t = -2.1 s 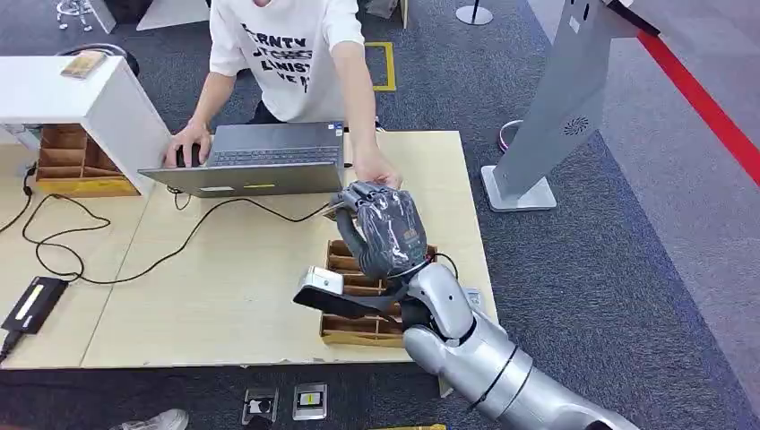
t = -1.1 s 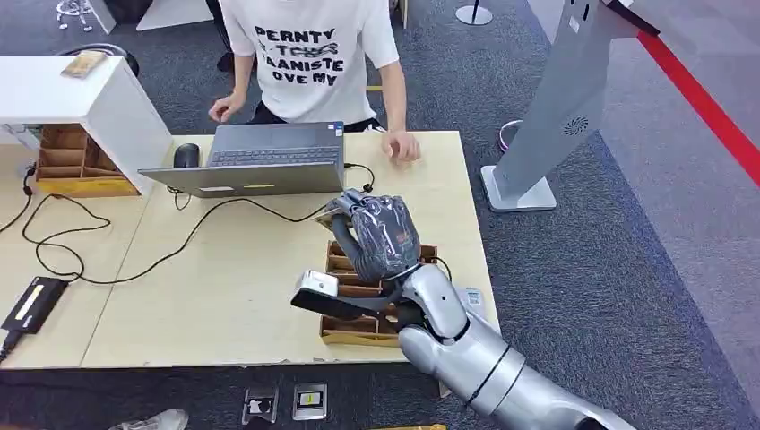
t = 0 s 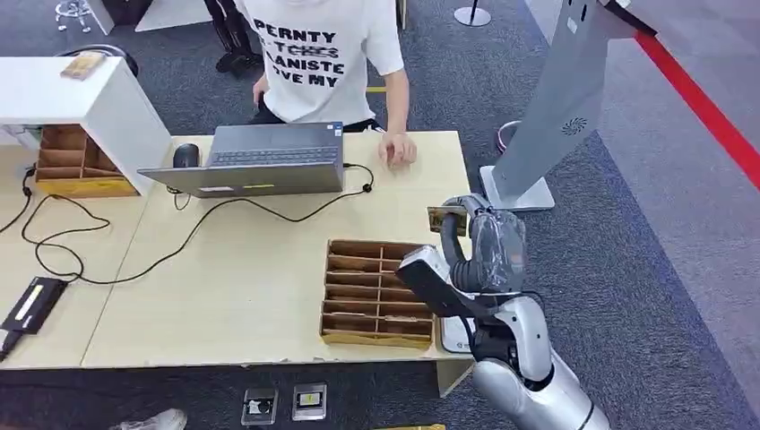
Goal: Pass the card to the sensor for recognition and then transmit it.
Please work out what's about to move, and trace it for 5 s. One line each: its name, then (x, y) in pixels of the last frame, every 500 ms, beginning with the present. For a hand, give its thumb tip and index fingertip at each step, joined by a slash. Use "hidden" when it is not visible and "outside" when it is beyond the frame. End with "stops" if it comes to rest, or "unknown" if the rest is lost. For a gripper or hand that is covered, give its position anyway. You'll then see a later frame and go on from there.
yellow printed card: (449, 220) (468, 217) (477, 226) (487, 244) (493, 249) (487, 273) (475, 292) (474, 303) (476, 312) (477, 318) (477, 322)
robot hand: (450, 217)/(447, 207) (470, 216)/(466, 205) (479, 223)/(476, 213) (488, 241)/(487, 230) (494, 248)/(494, 238) (489, 272)/(490, 259) (479, 292)/(480, 278) (478, 303)/(480, 290) (479, 312)/(483, 300) (480, 318)/(485, 306) (481, 321)/(486, 310)
human hand on the left: (262, 96)/(257, 103) (255, 70)/(243, 76) (264, 69)/(254, 82) (234, 57)/(221, 69) (264, 80)/(257, 91) (282, 77)/(286, 88) (294, 64)/(298, 80) (297, 58)/(301, 76) (299, 56)/(304, 74) (308, 53)/(317, 70) (312, 48)/(327, 61)
human hand on the right: (382, 154)/(391, 163) (382, 154)/(391, 163) (381, 154)/(389, 164) (382, 159)/(391, 167) (380, 146)/(388, 154) (361, 134)/(370, 143) (356, 132)/(363, 140) (351, 133)/(358, 141) (346, 134)/(352, 142) (352, 132)/(359, 140) (356, 121)/(366, 128)

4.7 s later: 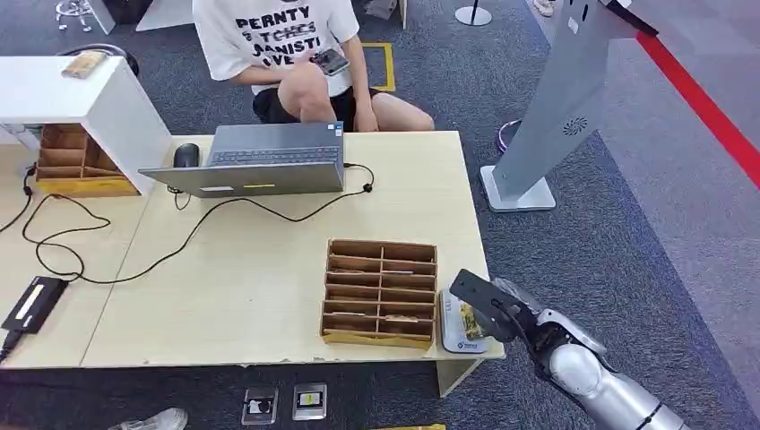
human hand on the left: (313, 51)/(324, 68) (311, 44)/(329, 56) (318, 41)/(338, 48) (324, 41)/(342, 43) (312, 34)/(330, 34) (303, 29)/(321, 24) (294, 23)/(311, 15) stops
human hand on the right: (356, 131)/(365, 139) (352, 112)/(363, 118) (345, 99)/(357, 104) (340, 95)/(352, 101) (332, 89)/(344, 94) outside outside outside outside outside outside

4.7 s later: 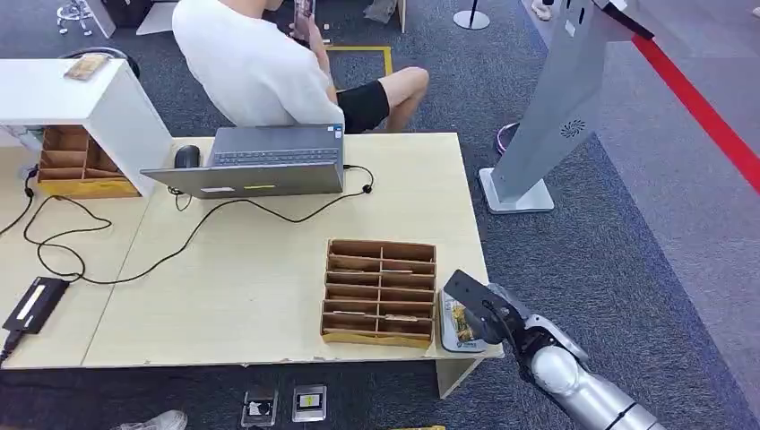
human hand on the left: (296, 27)/(312, 18) (296, 27)/(308, 16) (297, 27)/(308, 15) (301, 26)/(312, 13) (296, 19)/(305, 6) (308, 26)/(317, 12) (326, 36)/(335, 22) (340, 43)/(349, 29) (339, 41)/(349, 28) (338, 38)/(349, 27) (322, 30)/(334, 21)
human hand on the right: outside outside (322, 89)/(332, 94) (327, 92)/(339, 98) (336, 98)/(349, 102) (341, 99)/(357, 103) (345, 99)/(364, 102) (348, 101)/(368, 104) (343, 112)/(359, 118) (337, 124)/(350, 133) (337, 116)/(351, 124)

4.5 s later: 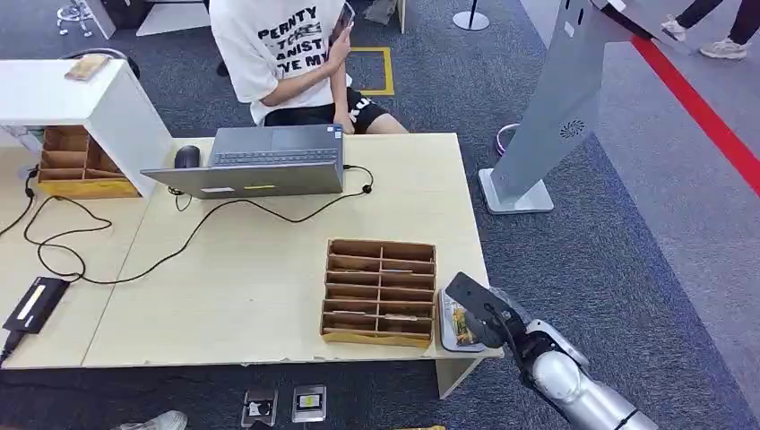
human hand on the left: (338, 38)/(349, 27) (322, 30)/(334, 21) (306, 23)/(318, 15) (290, 15)/(303, 8) (289, 19)/(303, 10) stops
human hand on the right: (337, 124)/(350, 133) (337, 116)/(351, 124) (336, 108)/(352, 115) (336, 101)/(353, 106) stops

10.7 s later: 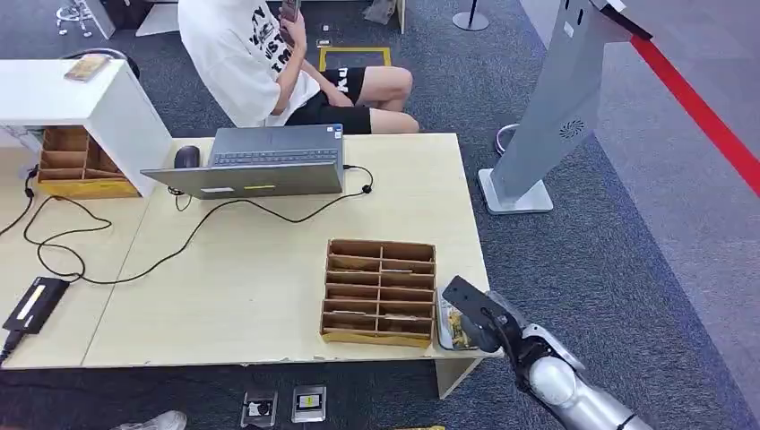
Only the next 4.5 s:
yellow printed card: (466, 328) (464, 329) (464, 329) (464, 329) (463, 327) (464, 328) (466, 325) (461, 321) (447, 317) (424, 315)
robot hand: (468, 325)/(474, 316) (467, 326)/(473, 317) (467, 327)/(473, 317) (467, 327)/(473, 317) (466, 325)/(471, 315) (466, 325)/(469, 314) (469, 323)/(468, 310) (463, 319)/(458, 305) (449, 315)/(442, 301) (427, 312)/(420, 299)
human hand on the left: (284, 21)/(299, 12) (283, 21)/(298, 12) (283, 21)/(298, 12) (283, 21)/(298, 12) (285, 20)/(300, 11) (284, 19)/(299, 10) (284, 20)/(299, 10) (300, 30)/(315, 19) (318, 42)/(331, 34) (331, 54)/(342, 56)
human hand on the right: (334, 102)/(352, 107) (334, 101)/(352, 106) (334, 101)/(352, 106) (334, 101)/(352, 106) (334, 102)/(352, 107) (334, 100)/(352, 105) (334, 100)/(353, 105) (335, 106)/(353, 111) (337, 113)/(354, 119) (340, 118)/(353, 127)

